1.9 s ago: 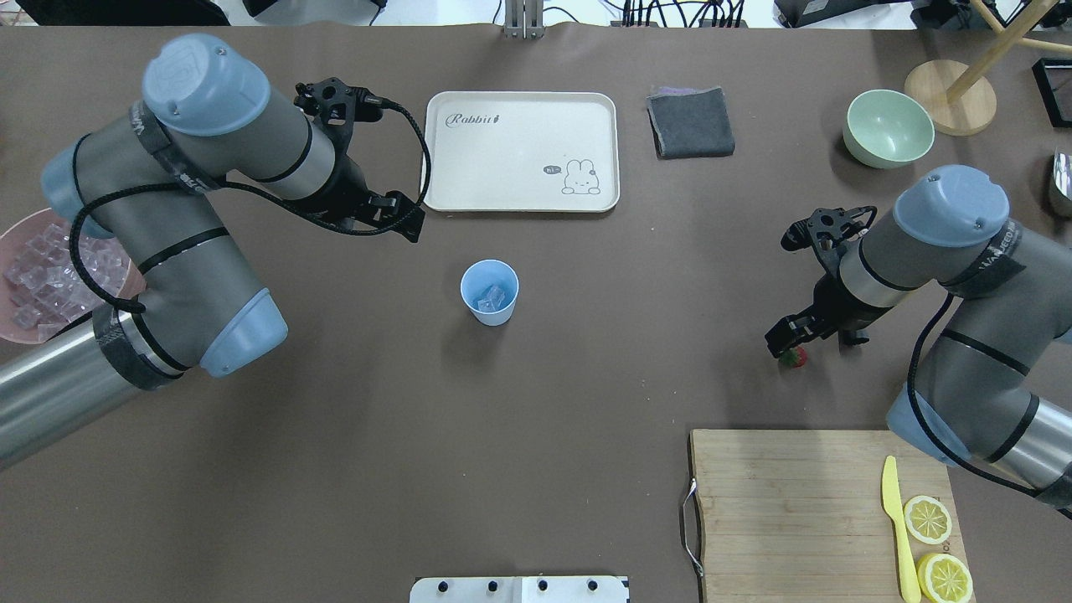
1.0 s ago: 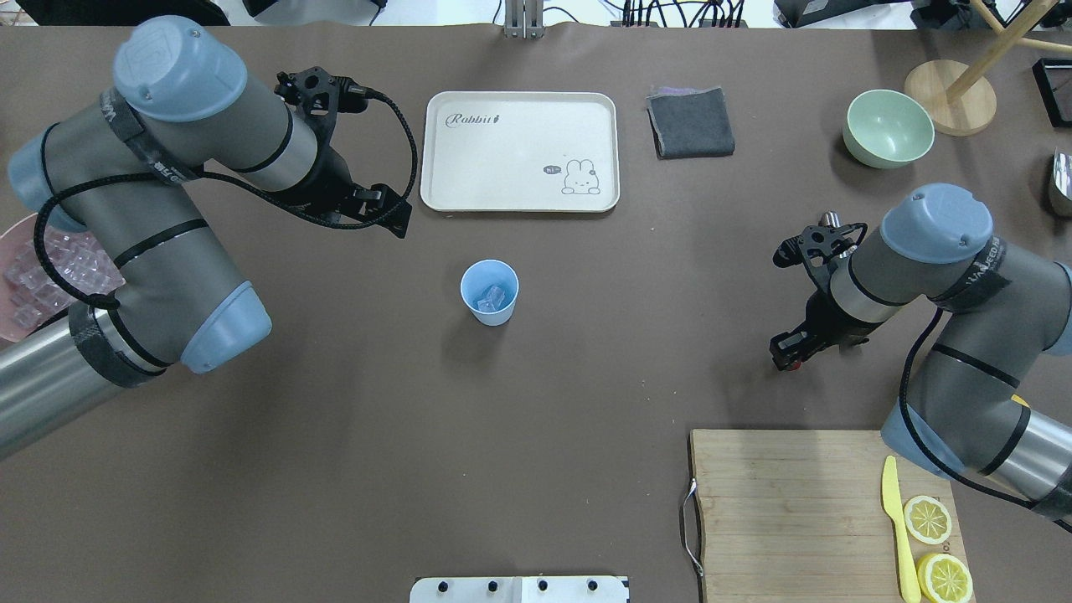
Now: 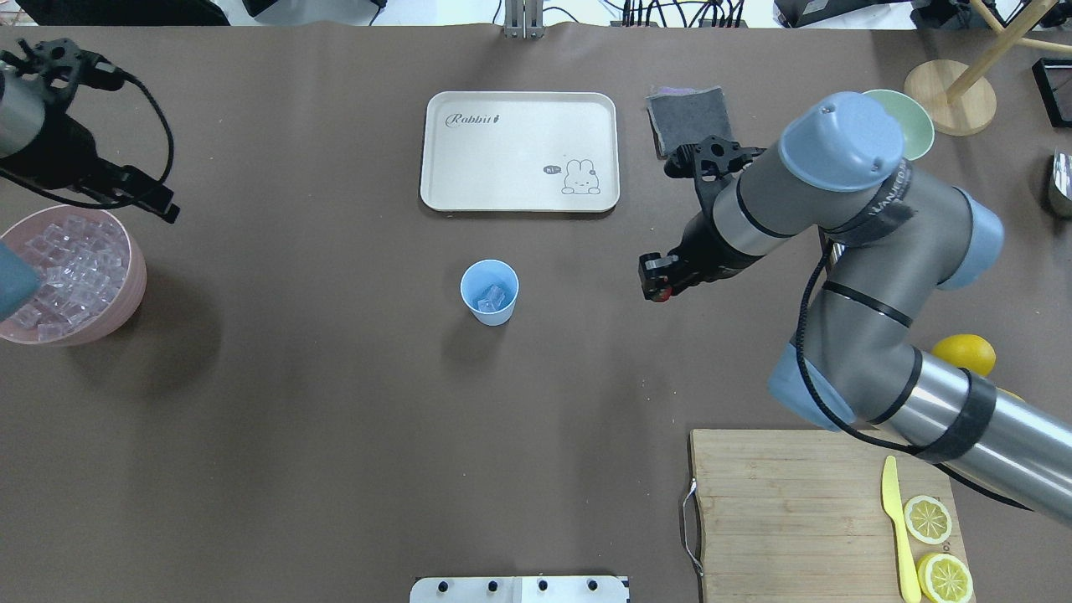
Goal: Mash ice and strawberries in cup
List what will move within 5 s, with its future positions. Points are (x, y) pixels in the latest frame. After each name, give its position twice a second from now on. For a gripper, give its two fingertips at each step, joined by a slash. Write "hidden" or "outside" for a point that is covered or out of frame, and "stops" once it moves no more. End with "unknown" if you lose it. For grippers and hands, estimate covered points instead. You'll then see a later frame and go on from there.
red strawberry: (660, 291) (579, 271) (532, 263) (502, 277) (488, 281) (486, 288) stops
robot's left gripper: (121, 199)/(181, 216) (1, 219)/(62, 238) outside/(30, 247) outside/(35, 243) outside/(34, 244) outside/(22, 251) outside outside outside stops
robot's right gripper: (647, 294)/(669, 291) (564, 270)/(588, 268) (517, 264)/(541, 263) (487, 284)/(512, 283) (471, 281)/(497, 280) (460, 269)/(524, 269) (606, 223)/(668, 227) (770, 219)/(830, 219) (823, 228)/(880, 229) (821, 243)/(869, 242) (818, 252)/(855, 251)

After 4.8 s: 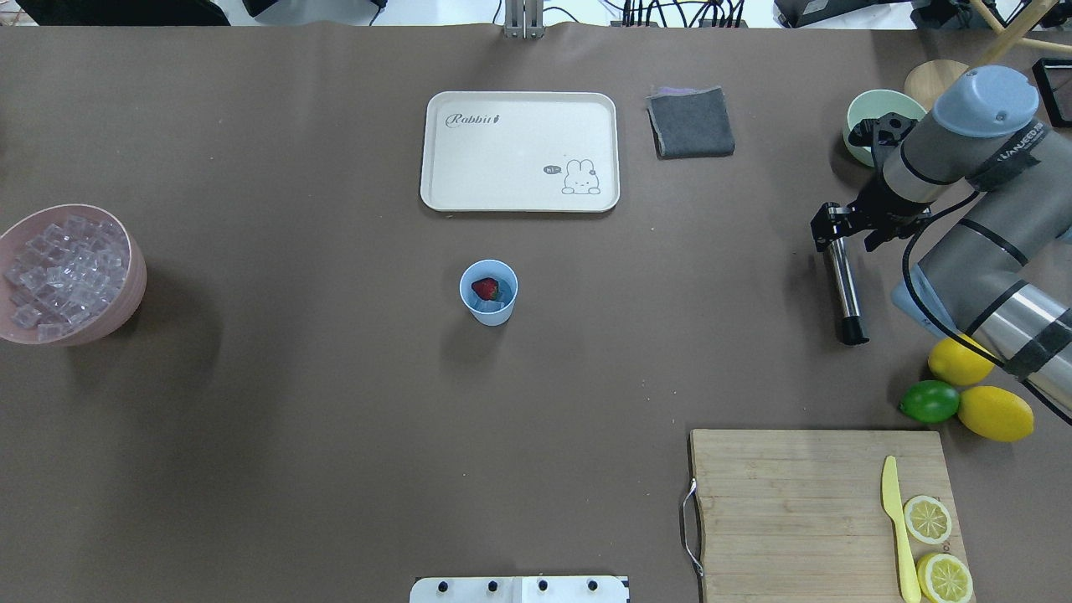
steel muddler with black tip: (842, 278) (841, 272) (807, 240) (706, 229) (604, 217) (534, 212) (520, 220) (507, 228) (496, 228) (491, 215) (486, 201)
robot's right gripper: (817, 248)/(862, 247) (823, 253)/(840, 253) (782, 208)/(799, 207) (679, 141)/(697, 137) (541, 170)/(561, 165) (521, 179)/(542, 174) (492, 175)/(513, 170) (484, 195)/(505, 190) (484, 212)/(504, 206) (484, 215)/(503, 209) (463, 178)/(484, 172)

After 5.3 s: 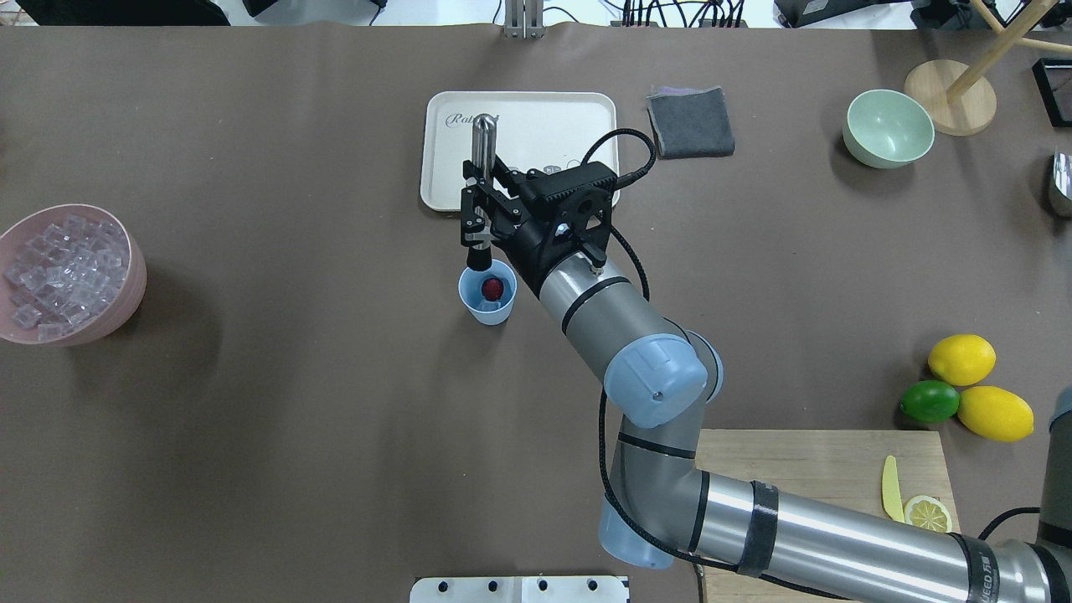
steel muddler with black tip: (482, 193) (488, 230) (490, 221) (523, 184) (655, 164) (773, 170) (839, 223) (869, 260) (884, 279) (891, 288) (891, 288)
robot's right gripper: (465, 167)/(486, 161) (471, 204)/(491, 198) (472, 209)/(491, 202) (489, 128)/(510, 123) (642, 100)/(662, 96) (763, 142)/(782, 140) (825, 198)/(843, 198) (858, 246)/(876, 246) (874, 261)/(892, 261) (865, 256)/(917, 255) (925, 199)/(985, 204)

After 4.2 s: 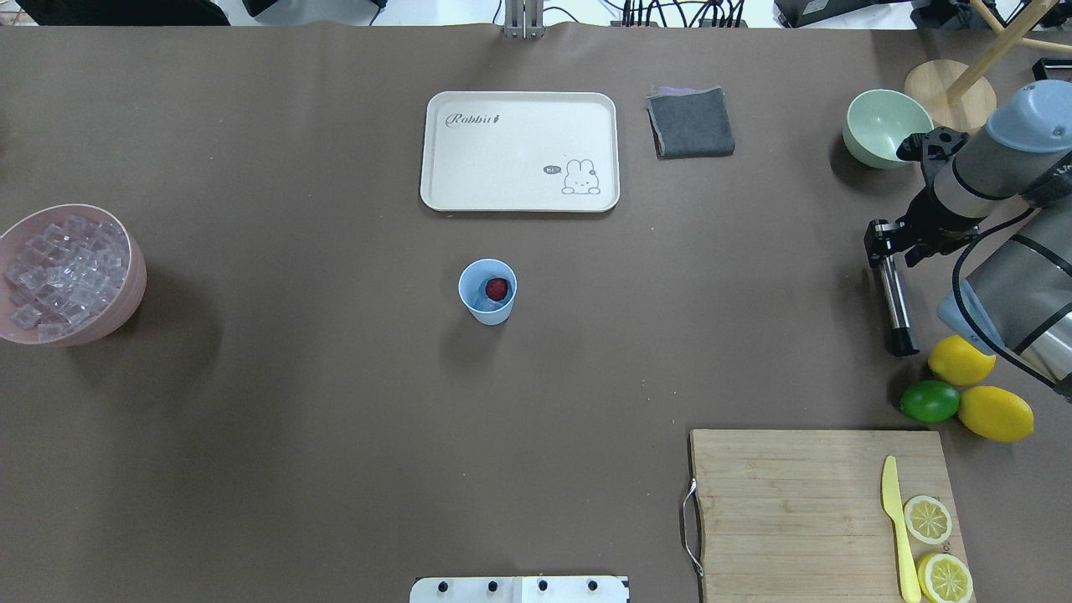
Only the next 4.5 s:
robot's right gripper: (871, 263)/(901, 262) (879, 233)/(939, 234) (990, 189)/(1050, 195) outside outside outside outside outside outside outside

